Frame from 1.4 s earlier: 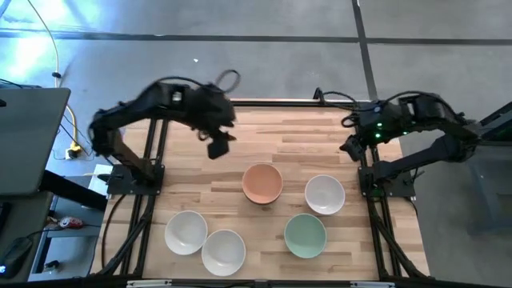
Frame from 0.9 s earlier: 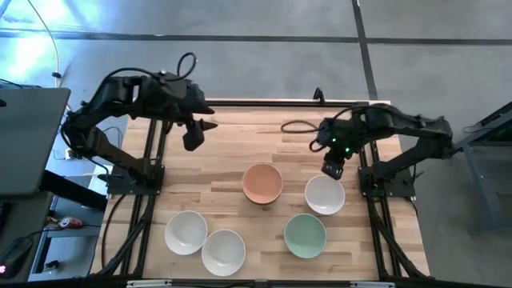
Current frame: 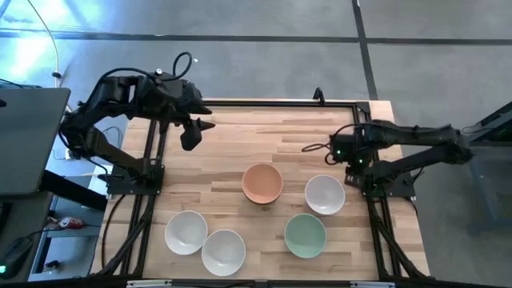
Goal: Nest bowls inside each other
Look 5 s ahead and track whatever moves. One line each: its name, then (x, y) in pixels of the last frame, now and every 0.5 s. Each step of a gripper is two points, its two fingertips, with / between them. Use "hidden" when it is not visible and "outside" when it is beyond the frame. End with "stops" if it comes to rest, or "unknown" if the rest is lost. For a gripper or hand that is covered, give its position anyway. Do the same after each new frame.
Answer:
white bowl: (325, 194) (325, 194) (325, 194) (325, 194) (325, 194) (325, 194) (325, 194) (325, 194) (322, 192) (318, 190) (311, 176)
robot's left gripper: (212, 114)/(215, 125) (217, 116)/(220, 127) (219, 118)/(223, 129) (218, 118)/(221, 129) (214, 117)/(217, 128) (202, 109)/(206, 120) (188, 102)/(193, 113) stops
robot's right gripper: (350, 176)/(351, 170) (334, 171)/(335, 165) (330, 177)/(330, 171) (324, 173)/(324, 168) (323, 177)/(323, 171) (320, 176)/(320, 170) (320, 176)/(320, 171) (319, 180)/(318, 175) (318, 176)/(318, 176) (318, 174)/(318, 174) (318, 163)/(318, 163)

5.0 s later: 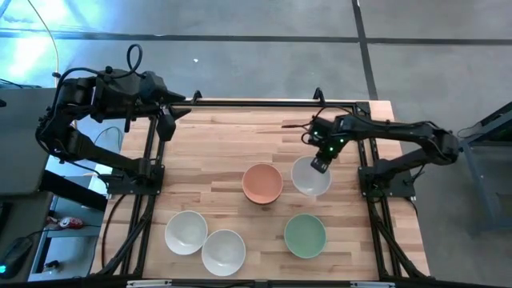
white bowl: (311, 176) (305, 167) (299, 157) (287, 155) (276, 165) (266, 169) (262, 177) (263, 178) (262, 180) (261, 183) (261, 185)
robot's left gripper: (186, 99)/(191, 110) (186, 99)/(192, 110) (187, 100)/(193, 111) (178, 104)/(185, 114) (178, 112)/(185, 122) (174, 109)/(181, 119) (170, 108)/(177, 118) (170, 108)/(177, 117) (166, 107)/(174, 116) stops
robot's right gripper: (318, 163)/(318, 163) (325, 162)/(325, 162) (326, 144)/(326, 144) (301, 146)/(301, 146) (290, 154)/(290, 154) (281, 158)/(281, 158) (276, 166)/(276, 166) (278, 166)/(278, 166) (276, 167)/(276, 167) (274, 171)/(274, 171) (271, 173)/(275, 169)

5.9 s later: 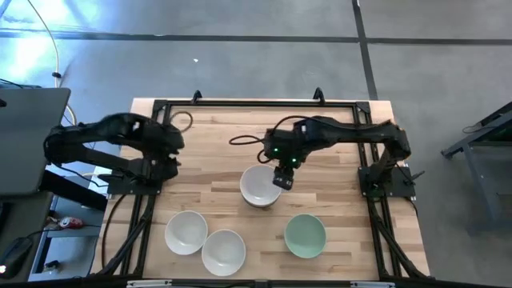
white bowl: (186, 233) (186, 233) (186, 233) (186, 233) (186, 233) (187, 232) (190, 224) (201, 202) (214, 179) (225, 169) (240, 174)
robot's left gripper: (178, 155)/(180, 165) (183, 176)/(182, 186) (188, 188)/(185, 199) (192, 204)/(189, 214) (194, 207)/(192, 217) (195, 209)/(194, 215) (195, 208)/(195, 208) (203, 185)/(203, 185) (210, 159)/(210, 159) (223, 153)/(223, 153) (248, 155)/(248, 155)
robot's right gripper: (277, 176)/(280, 167) (285, 166)/(286, 156) (293, 150)/(295, 139) (313, 131)/(315, 120) (324, 121)/(327, 110) (324, 121)/(327, 110) (324, 121)/(327, 110) (324, 122)/(327, 110) (324, 122)/(327, 110) (324, 122)/(327, 111) (327, 125)/(330, 114)

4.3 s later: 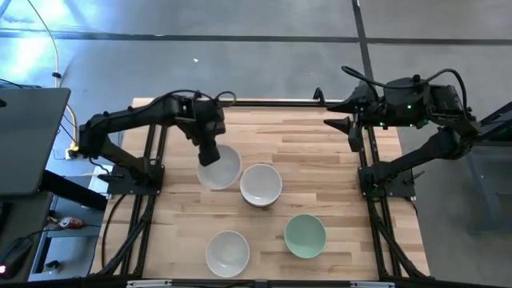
white bowl: (219, 167) (234, 172) (249, 176) (260, 181) (262, 185) (262, 186) (262, 185) stops
robot's left gripper: (216, 151)/(216, 151) (239, 155)/(239, 155) (253, 159)/(253, 159) (257, 163)/(257, 163) (260, 169)/(260, 169) (259, 169)/(259, 169) (259, 167)/(259, 170) (265, 156)/(266, 165) (255, 154)/(255, 163) (249, 150)/(248, 160) (239, 144)/(239, 154)
robot's right gripper: (324, 122)/(327, 110) (326, 124)/(329, 113) (327, 126)/(330, 115) (327, 125)/(330, 114) (327, 125)/(330, 114) (327, 125)/(330, 114) (327, 125)/(330, 114) (327, 125)/(330, 114) (338, 139)/(342, 129) (332, 178)/(335, 170) (324, 202)/(327, 194)

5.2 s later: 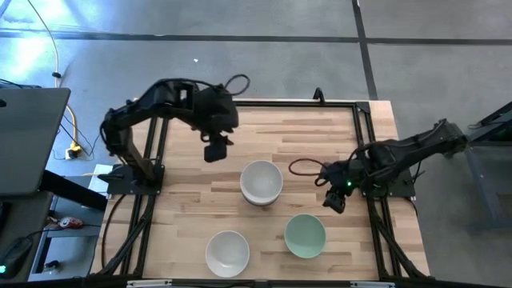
green bowl: (306, 235) (306, 235) (306, 235) (306, 235) (310, 234) (310, 234) (310, 221) (305, 201) (300, 182) (289, 177) (278, 175)
robot's left gripper: (232, 134)/(232, 145) (219, 120)/(221, 131) (218, 120)/(220, 130) (218, 120)/(220, 130) (218, 120)/(220, 131) (218, 120)/(220, 131) (218, 120)/(220, 130) (208, 130)/(209, 140) (202, 150)/(205, 159) (205, 156)/(208, 164) (206, 161)/(209, 169)
robot's right gripper: (324, 206)/(327, 198) (318, 220)/(322, 214) (317, 222)/(320, 219) (317, 225)/(320, 221) (318, 223)/(318, 223) (319, 224)/(319, 224) (319, 208)/(319, 208) (321, 193)/(321, 193) (313, 171)/(313, 171) (302, 169)/(302, 169) (291, 165)/(291, 165)

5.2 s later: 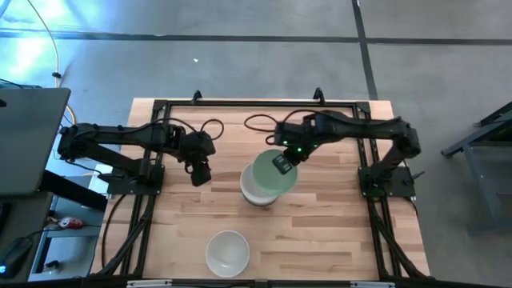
green bowl: (274, 172) (266, 175) (264, 178) (262, 179) stops
robot's right gripper: (289, 161)/(289, 161) (279, 162)/(279, 162) (277, 162)/(277, 162) (275, 162)/(275, 162) (272, 165)/(272, 165) (271, 166)/(271, 166) (272, 170)/(272, 170) (271, 171)/(271, 171) (268, 175)/(273, 168) (267, 173)/(272, 166) (269, 168)/(275, 161)

